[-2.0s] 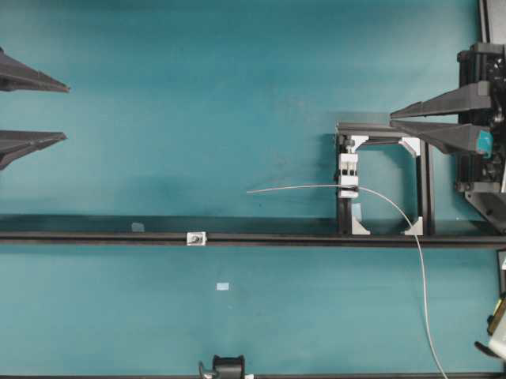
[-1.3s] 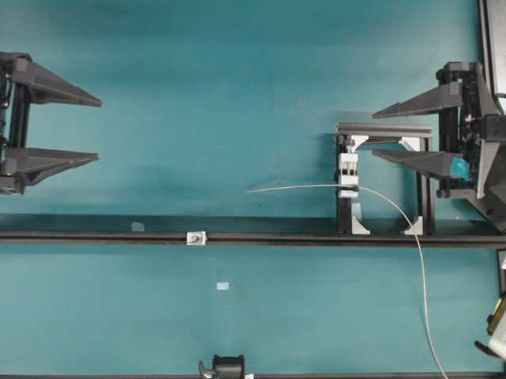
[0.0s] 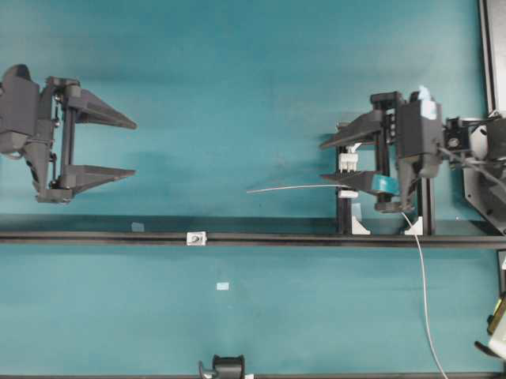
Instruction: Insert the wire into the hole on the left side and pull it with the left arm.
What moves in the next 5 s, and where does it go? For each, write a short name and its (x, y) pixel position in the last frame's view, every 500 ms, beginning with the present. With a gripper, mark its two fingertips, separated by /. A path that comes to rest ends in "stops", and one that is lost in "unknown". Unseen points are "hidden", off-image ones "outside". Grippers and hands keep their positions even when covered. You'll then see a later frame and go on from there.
thin white wire: (402, 212) (402, 212) (402, 212) (402, 212) (402, 212) (402, 212) (399, 212) (392, 214) (385, 216) (376, 225) (365, 239)
robot's left gripper: (136, 126)/(134, 179) (140, 127)/(138, 180) (140, 127)/(138, 180) (140, 127)/(138, 180) (140, 127)/(138, 180) (140, 127)/(138, 180) (140, 127)/(138, 180) (140, 127)/(138, 179) (139, 127)/(138, 180) (144, 149)/(139, 202) (149, 198)/(136, 248)
robot's right gripper: (327, 182)/(327, 146) (309, 191)/(310, 157) (304, 194)/(305, 161) (297, 195)/(300, 163) (291, 197)/(294, 165) (290, 197)/(293, 166) (291, 182)/(291, 181) (289, 178)/(289, 177) (300, 171)/(300, 170) (306, 198)/(306, 197) (291, 224)/(291, 224)

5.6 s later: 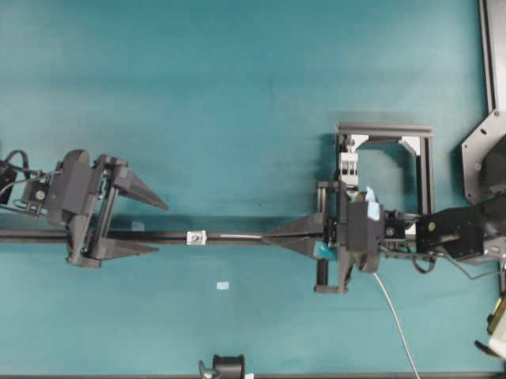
thin white wire: (353, 256) (344, 260) (341, 263) (338, 265) (334, 266) (331, 268) (329, 268) (327, 269) (321, 270) (313, 271) (306, 271)
robot's left gripper: (167, 206)/(155, 254) (177, 207)/(166, 255) stops
robot's right gripper: (270, 242)/(270, 242) (268, 237)/(268, 236) (267, 240)/(267, 239) (264, 242)/(264, 242) (262, 242)/(262, 241) (259, 244)/(259, 243) (259, 246)/(259, 246) (257, 246)/(257, 246) (252, 245)/(252, 245) (245, 246)/(245, 246) (232, 245)/(232, 244)

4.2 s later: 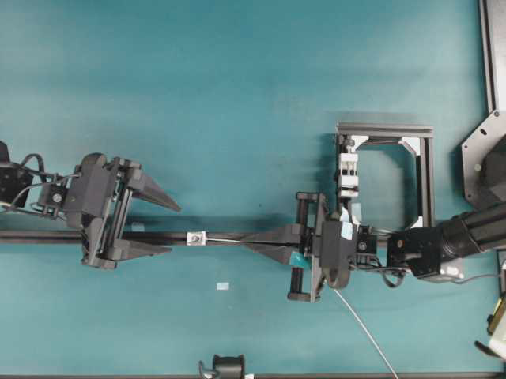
thin white wire: (317, 271) (310, 271) (304, 271) (299, 272) (297, 272) stops
robot's left gripper: (179, 207)/(168, 254) (179, 207)/(168, 254) (179, 207)/(168, 254) (179, 207)/(168, 254) (179, 207)/(168, 254) (179, 207)/(168, 254) (178, 215)/(171, 248) (178, 220)/(173, 249) (178, 237)/(178, 238) stops
robot's right gripper: (249, 246)/(249, 245) (239, 245)/(239, 244) (230, 243)/(230, 242) (221, 242)/(221, 241) (217, 242)/(217, 241) (214, 241)/(214, 240) (214, 240)/(214, 240) (214, 241)/(214, 240) (214, 241)/(214, 240) (215, 242)/(215, 242) (214, 256)/(217, 230)

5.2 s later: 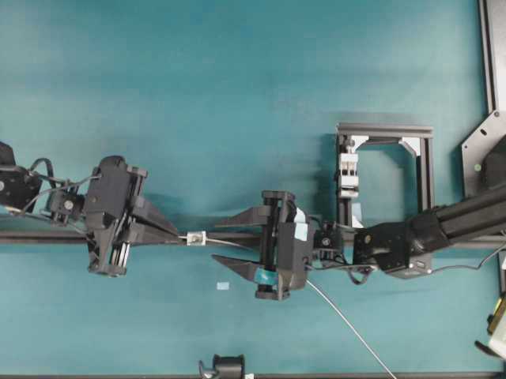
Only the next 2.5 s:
thin white wire: (294, 270) (279, 270) (270, 267) (266, 267) stops
robot's left gripper: (178, 238)/(178, 238) (145, 236)/(145, 236) (107, 226)/(107, 226) (105, 227)/(105, 227) (111, 204)/(99, 251) (114, 193)/(103, 242)
robot's right gripper: (216, 263)/(221, 225) (222, 260)/(227, 222) (223, 260)/(227, 222) (223, 261)/(227, 223) (222, 260)/(227, 222) (231, 256)/(234, 216)

